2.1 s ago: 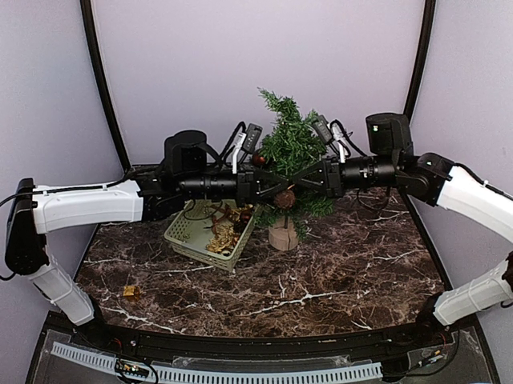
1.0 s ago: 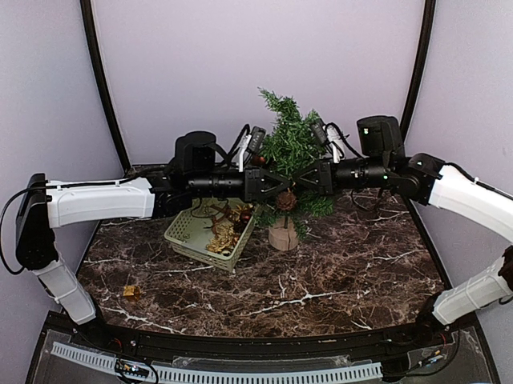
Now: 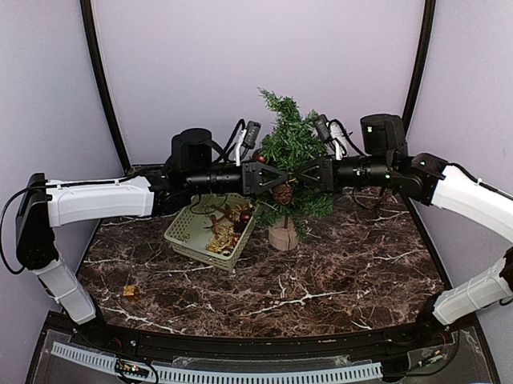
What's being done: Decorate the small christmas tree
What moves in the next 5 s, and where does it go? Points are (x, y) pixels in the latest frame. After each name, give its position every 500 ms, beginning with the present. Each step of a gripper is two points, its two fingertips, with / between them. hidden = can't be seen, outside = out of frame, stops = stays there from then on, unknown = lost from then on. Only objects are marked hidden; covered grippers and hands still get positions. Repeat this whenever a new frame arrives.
brown pine cone ornament: (282, 193) (284, 196) (288, 201) (288, 202) (286, 200) (283, 198) (283, 198) (283, 198) (283, 198) (278, 200) (265, 203)
small green Christmas tree: (291, 174) (291, 174) (291, 174) (291, 174) (291, 174) (291, 174) (291, 174) (291, 174) (291, 174) (288, 175) (280, 177)
left gripper: (288, 174)/(288, 178) (287, 177)/(287, 180) (289, 184)/(289, 187) (289, 185)/(289, 189) (271, 180)/(271, 183) (247, 177)/(247, 181) (232, 194)/(232, 197) (227, 210)/(227, 213) (217, 218)/(216, 221) (206, 220)/(205, 224) (196, 221)/(195, 224)
right gripper: (293, 174)/(293, 177) (294, 175)/(294, 178) (295, 178)/(295, 182) (294, 178)/(294, 182) (305, 166)/(305, 169) (331, 155)/(330, 158) (348, 177)/(348, 180) (327, 212)/(327, 216) (310, 219)/(310, 222) (297, 223)/(297, 226) (286, 228)/(286, 231)

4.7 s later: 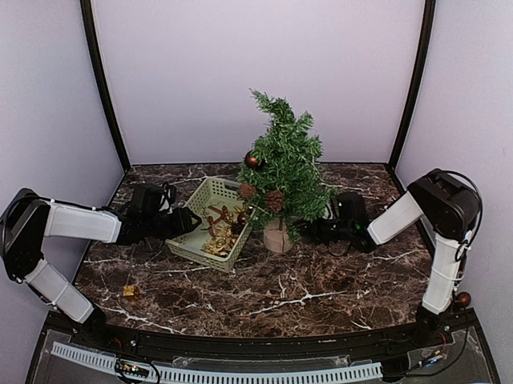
brown pine cone ornament: (274, 201) (259, 204) (252, 204) stops
small green Christmas tree: (285, 176) (276, 178) stops
pale green ornament basket: (213, 224) (202, 224) (194, 222) stops
gold Merry Christmas ornament: (219, 241) (208, 240) (201, 238) (201, 238) (201, 238) (201, 238) (201, 238) (201, 238) (201, 238) (201, 238) (197, 233)
left gripper: (201, 219)/(200, 222) (192, 217)/(191, 220) (195, 211)/(195, 214) (207, 215)/(206, 218) (208, 217)/(207, 220) (210, 216)/(209, 220) (211, 220)/(209, 224) (212, 225)/(209, 229) (206, 224)/(204, 233) (211, 227)/(208, 233) (207, 221)/(205, 224)
right gripper: (293, 225)/(293, 228) (286, 230)/(286, 233) (294, 225)/(294, 228) (315, 209)/(315, 212) (322, 205)/(322, 208) (324, 205)/(324, 208) (324, 204)/(324, 207) (325, 202)/(325, 206) (328, 201)/(328, 204) (329, 200)/(329, 203) (331, 197)/(331, 200)

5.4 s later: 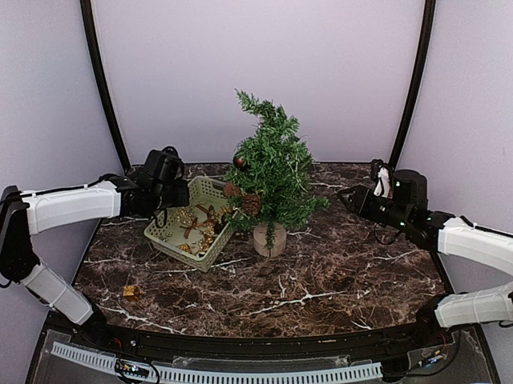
gold Merry Christmas ornament: (184, 217) (180, 195) (186, 190) (201, 205) (213, 208) (220, 207) (227, 203) (247, 185) (273, 163) (275, 162) (277, 162)
left gripper: (188, 198)/(187, 201) (183, 170)/(183, 173) (191, 158)/(191, 161) (211, 171)/(211, 174) (224, 174)/(224, 177) (228, 173)/(228, 176) (227, 168)/(231, 175) (232, 167)/(241, 180) (256, 175)/(260, 189) (259, 169)/(261, 182) (262, 169)/(264, 178)
right gripper: (337, 192)/(337, 195) (325, 160)/(325, 164) (281, 157)/(281, 161) (225, 186)/(226, 191) (222, 192)/(222, 196) (222, 190)/(223, 194) (226, 194)/(227, 198) (249, 178)/(249, 182) (274, 158)/(274, 161) stops

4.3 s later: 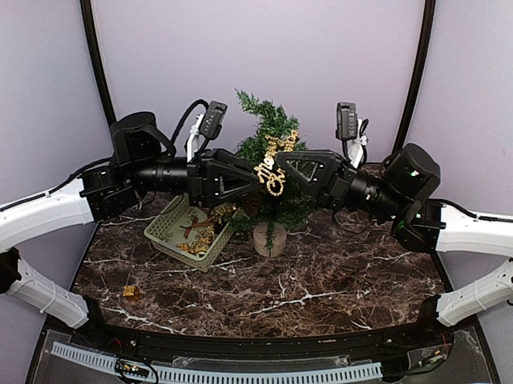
gold Merry Christmas ornament: (275, 162) (276, 162) (278, 162) (277, 157) (270, 145) (266, 145) (263, 148) (262, 151) (263, 155) (263, 159) (261, 154)
left gripper: (257, 169)/(261, 183) (261, 169)/(263, 179) (265, 170)/(265, 175) (266, 164)/(265, 168) (259, 147)/(258, 151) (255, 145)/(253, 148) (252, 148)/(251, 151) (252, 151)/(250, 154) (253, 157)/(251, 160) (253, 163)/(252, 166) (252, 161)/(253, 170)
right gripper: (277, 156)/(277, 159) (277, 156)/(277, 160) (278, 157)/(278, 160) (291, 155)/(295, 157) (330, 150)/(345, 150) (343, 154)/(362, 152) (341, 157)/(360, 154) (338, 158)/(357, 155) (335, 159)/(354, 156) (332, 160)/(351, 157) (331, 161)/(350, 158)

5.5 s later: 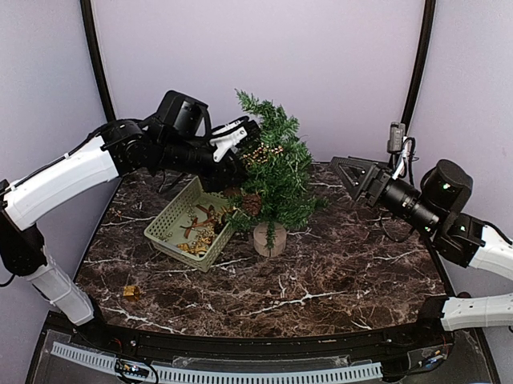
pale green ornament basket: (192, 223) (192, 223) (191, 224) (190, 224) (189, 225) (182, 224) (174, 222) (172, 223) (172, 225) stops
left gripper: (243, 164)/(248, 177) (202, 135)/(223, 156) (191, 158)/(207, 172) (188, 188)/(196, 197) (185, 218)/(185, 223) (179, 217)/(177, 221) (172, 209)/(170, 213) (174, 213)/(172, 217) stops
right gripper: (331, 161)/(350, 158) (333, 162)/(351, 158) (337, 160)/(351, 158) (340, 160)/(349, 158) (343, 159)/(347, 158) (342, 160)/(346, 159) (342, 161)/(346, 161) (342, 163)/(346, 162) stops

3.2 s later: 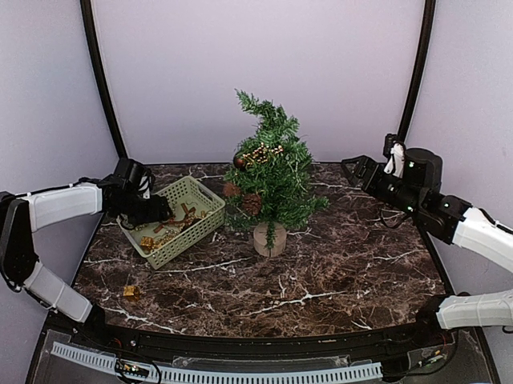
pale green ornament basket: (172, 222) (172, 223) (172, 225) (172, 227) (172, 229) (172, 231) (172, 233) stops
left gripper: (173, 213)/(172, 217) (174, 213)/(173, 217) (175, 214)/(173, 218) (176, 215)/(174, 219) (177, 215)/(175, 219) (178, 216)/(176, 220) (180, 217)/(177, 221) (181, 217)/(178, 221) (185, 217)/(183, 221) (193, 215)/(191, 219) (199, 214)/(197, 218)

